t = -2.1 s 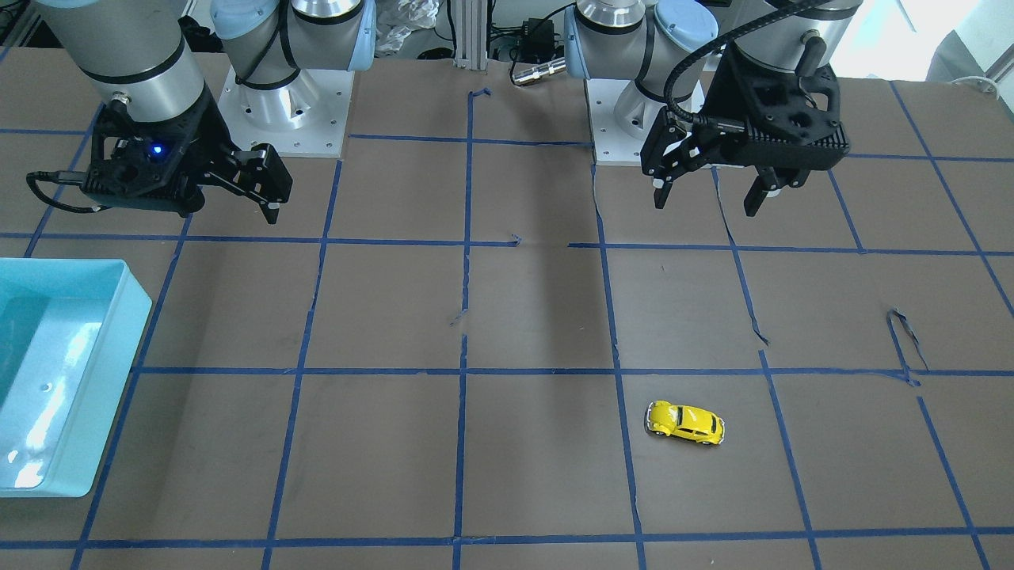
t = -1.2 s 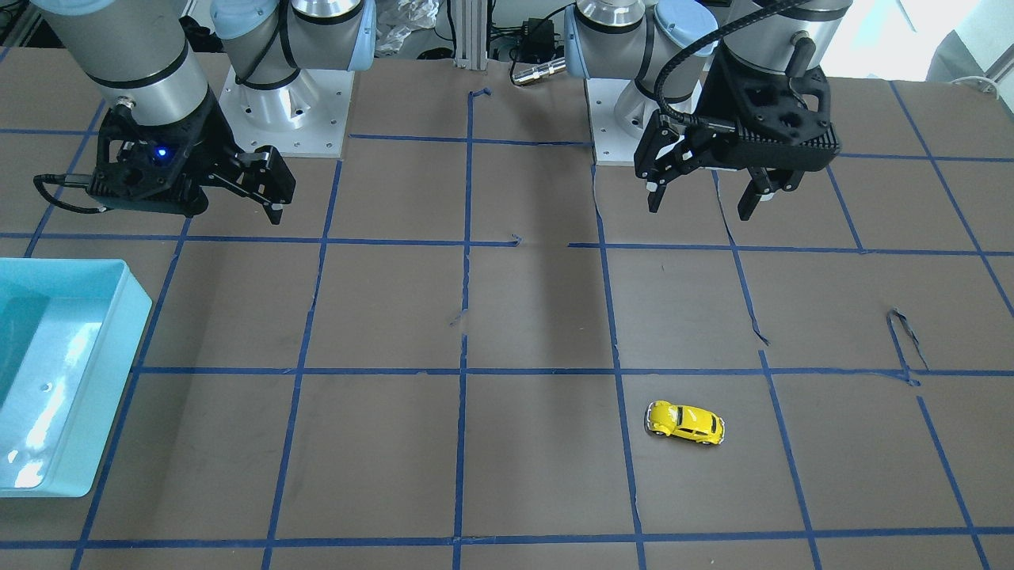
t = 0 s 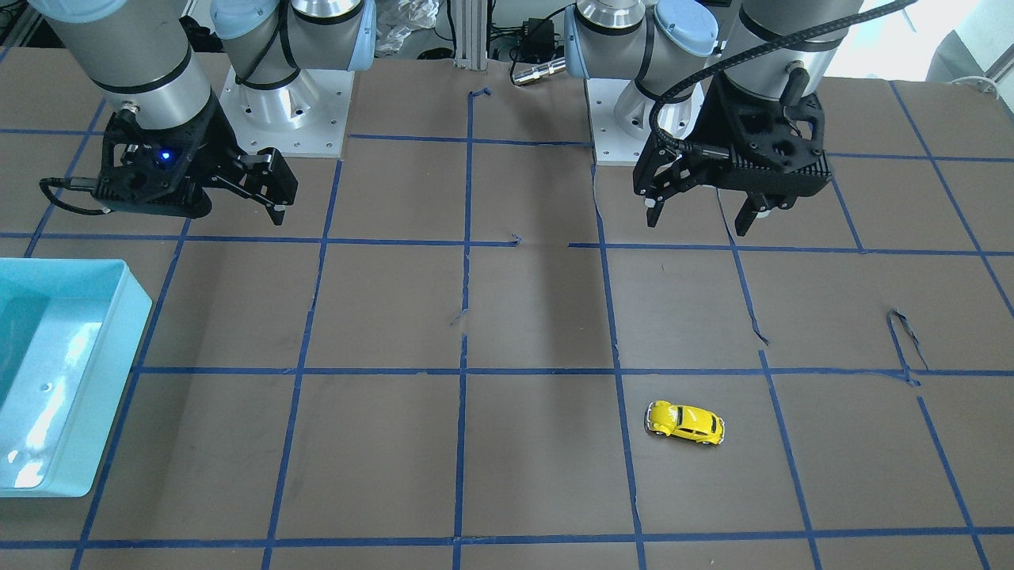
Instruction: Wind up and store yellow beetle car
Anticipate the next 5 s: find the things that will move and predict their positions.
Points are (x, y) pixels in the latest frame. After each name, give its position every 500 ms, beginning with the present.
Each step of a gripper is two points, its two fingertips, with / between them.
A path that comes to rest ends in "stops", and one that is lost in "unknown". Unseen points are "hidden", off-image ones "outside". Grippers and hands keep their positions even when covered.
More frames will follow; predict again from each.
robot's left gripper: (734, 229)/(653, 221) (730, 234)/(653, 225) (730, 259)/(655, 240) (709, 320)/(658, 277) (677, 387)/(662, 336) (668, 431)/(671, 384) (684, 444)/(686, 397) (687, 441)/(688, 394) (682, 437)/(683, 394) (681, 439)/(682, 398) (688, 433)/(687, 406)

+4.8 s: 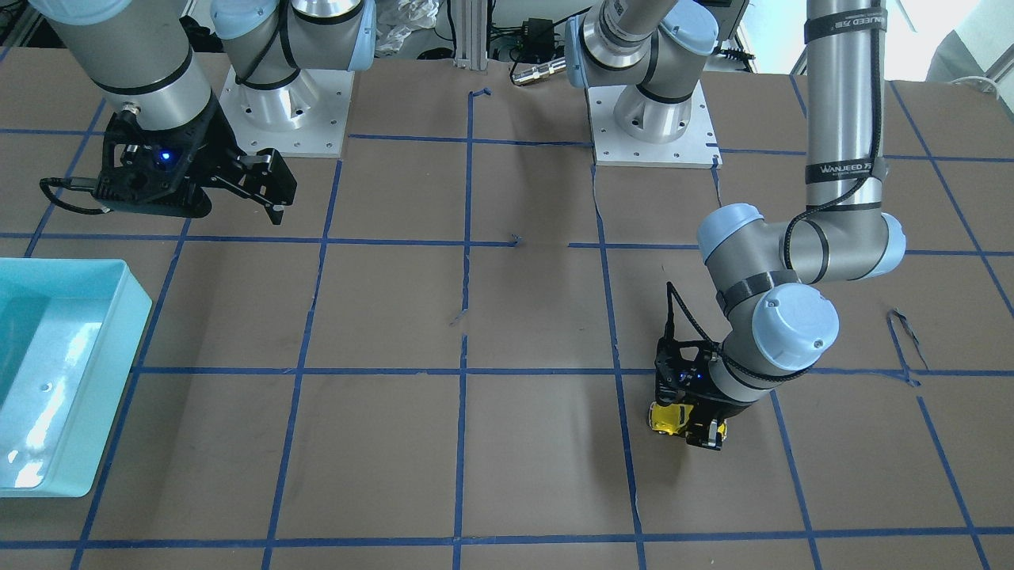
yellow toy beetle car: (686, 423) (716, 421) (746, 420) (771, 418) (790, 416) (731, 415) (502, 416) (274, 416) (220, 419) (198, 422) (177, 425)
robot's left gripper: (683, 433)/(683, 406) (706, 432)/(704, 406) (740, 431)/(735, 405) (774, 429)/(767, 403) (797, 426)/(790, 401) (810, 430)/(799, 393) (817, 438)/(797, 382) (764, 424)/(724, 369) (717, 350)/(649, 315) (748, 223)/(664, 206) (736, 205)/(654, 197)
robot's right gripper: (278, 218)/(200, 212) (277, 218)/(200, 212) (278, 218)/(200, 212) (280, 218)/(203, 213) (280, 218)/(202, 212) (281, 218)/(203, 213) (282, 218)/(204, 213) (279, 221)/(202, 216) (275, 228)/(198, 224) (244, 272)/(164, 272) (211, 356)/(131, 391)

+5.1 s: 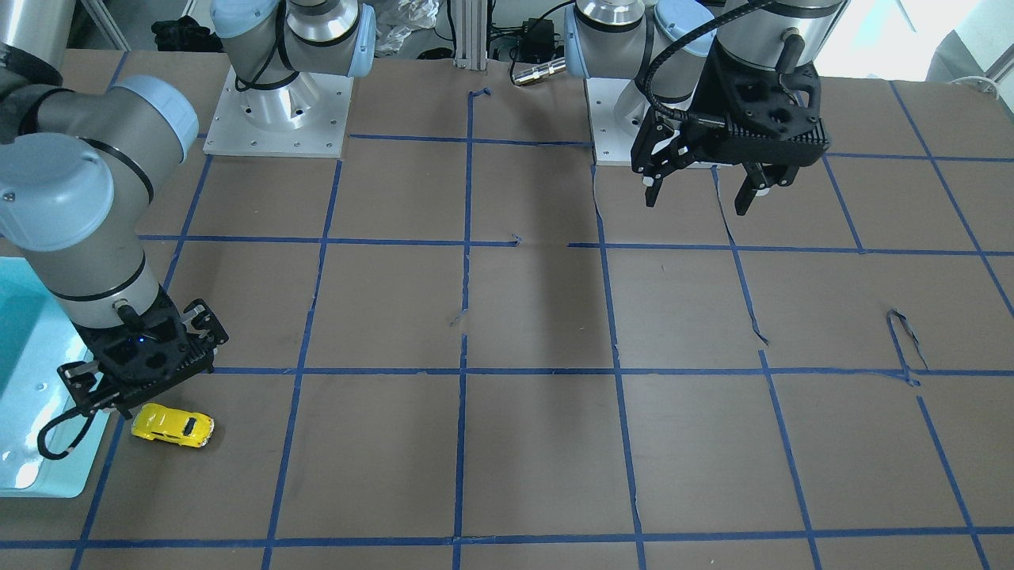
yellow toy beetle car: (173, 426) (173, 426) (173, 426) (174, 425) (178, 423) (160, 418) (97, 407) (38, 392) (7, 377) (24, 379) (39, 377)
robot's right gripper: (208, 368)/(131, 408) (180, 398)/(119, 452) (182, 407)/(129, 461) (197, 401)/(149, 453) (203, 398)/(168, 437) (196, 407)/(173, 433) (163, 402)/(134, 433) (26, 375)/outside outside (12, 375)/outside (46, 359)/(23, 395)

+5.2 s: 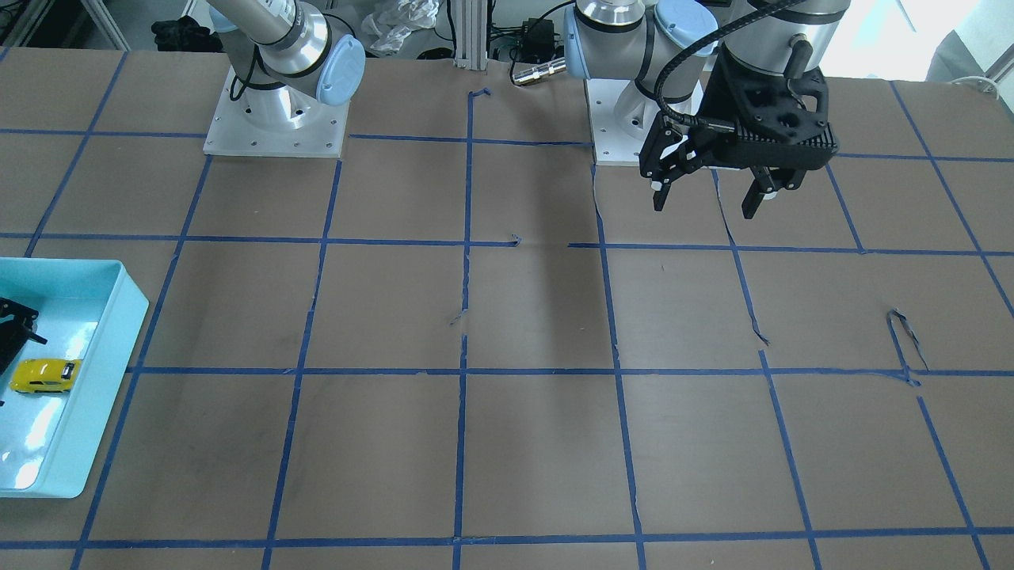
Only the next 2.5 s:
robot's right gripper: (40, 351)/(4, 402) (10, 318)/outside (72, 293)/outside (143, 273)/(61, 259) (217, 235)/(141, 213) (262, 222)/(187, 202)

